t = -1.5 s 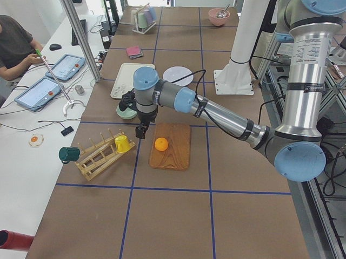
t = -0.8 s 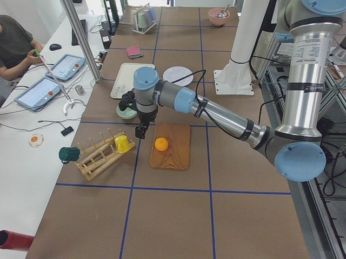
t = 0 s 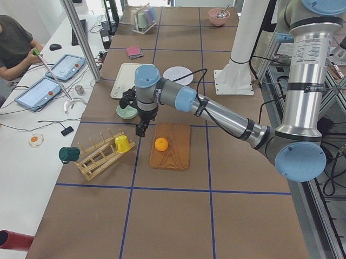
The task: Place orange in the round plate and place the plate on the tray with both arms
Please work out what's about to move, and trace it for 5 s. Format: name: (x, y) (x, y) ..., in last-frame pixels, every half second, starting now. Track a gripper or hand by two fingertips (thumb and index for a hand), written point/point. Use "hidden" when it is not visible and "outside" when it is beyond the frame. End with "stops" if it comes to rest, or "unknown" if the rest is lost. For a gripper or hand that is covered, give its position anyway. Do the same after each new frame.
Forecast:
orange: (161, 144) (161, 144) (161, 144) (161, 144) (161, 144) (161, 144) (161, 144) (162, 144) (162, 144) (161, 138) (158, 124)
seated person's hand: (34, 50)/(40, 56) (30, 50)/(37, 56) (27, 51)/(33, 57) (15, 33)/(17, 34) (4, 12)/(1, 8) outside (6, 14)/(2, 10) (7, 16)/(2, 13) (8, 19)/(2, 17) (14, 27)/(10, 26) (26, 40)/(26, 42)
robot's left gripper: (143, 135)/(152, 120) (142, 133)/(152, 118) (146, 132)/(156, 118) (150, 133)/(160, 122) (151, 141)/(161, 130) (153, 144)/(163, 133) (156, 145)/(166, 135) (156, 147)/(165, 137) (158, 147)/(167, 137) (157, 149)/(166, 138) (156, 144)/(164, 136)

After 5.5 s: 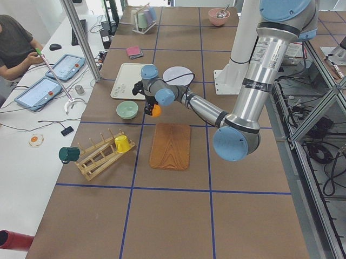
orange: (155, 111) (162, 88) (169, 78) (175, 75) (175, 75) (175, 76) hidden hidden hidden hidden hidden
robot's left gripper: (151, 117)/(156, 109) (160, 89)/(163, 81) (167, 76)/(170, 69) (173, 77)/(175, 71) (174, 78)/(177, 72) (175, 79)/(178, 71) (174, 77)/(177, 69) (166, 86)/(171, 77) (152, 100)/(160, 91) (147, 108)/(155, 98) (146, 110)/(154, 100)
robot's right gripper: (168, 4)/(164, 0) (168, 4)/(164, 0) (168, 5)/(163, 1) (168, 6)/(164, 2) (168, 6)/(164, 2) (168, 7)/(164, 3) (167, 10)/(163, 6) (166, 31)/(164, 27) (169, 52)/(169, 49) (171, 55)/(172, 58) (173, 56)/(176, 61)

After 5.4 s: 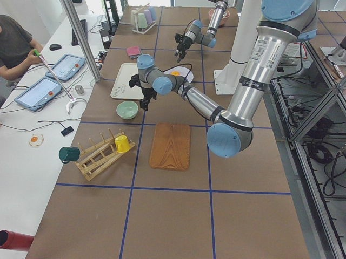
white round plate: (178, 77) (178, 77) (178, 77) (178, 77) (178, 77) (178, 76) (178, 75) (177, 75) (177, 74) (174, 74) (165, 73)
robot's right gripper: (176, 56)/(178, 62) (177, 58)/(180, 63) (180, 61)/(183, 66) (180, 64)/(183, 68) (179, 64)/(182, 69) (179, 65)/(182, 70) (180, 66)/(182, 71) (180, 68)/(181, 70) (180, 68)/(181, 69) (180, 68)/(180, 68) (179, 65)/(179, 66)

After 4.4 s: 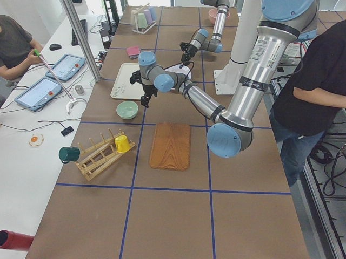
orange: hidden hidden hidden (142, 70) (134, 74) (131, 76) stops
white round plate: (176, 74) (167, 73) (158, 72) (148, 71) (140, 73) (137, 76) stops
robot's right gripper: (180, 68)/(180, 69) (179, 66)/(179, 66) (172, 61)/(172, 62) (154, 63)/(154, 64) (145, 68)/(145, 69) (146, 70)/(146, 71) (147, 71)/(148, 72) (149, 68)/(154, 74) (154, 61)/(160, 68) (159, 62)/(162, 65) (151, 51)/(152, 50)

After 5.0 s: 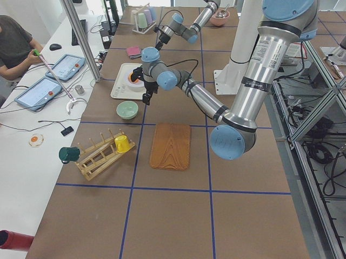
robot's left gripper: (148, 105)/(155, 94) (145, 108)/(154, 98) (140, 124)/(152, 115) (138, 135)/(151, 126) (138, 142)/(150, 132) (139, 151)/(151, 139) (140, 157)/(151, 144) (139, 155)/(150, 142) (137, 153)/(149, 140) stops
robot's right gripper: (151, 52)/(152, 52) (150, 35)/(148, 32) (160, 26)/(156, 23) (165, 24)/(161, 20) (163, 13)/(158, 10) (169, 6)/(164, 2) (172, 5)/(167, 1) stops

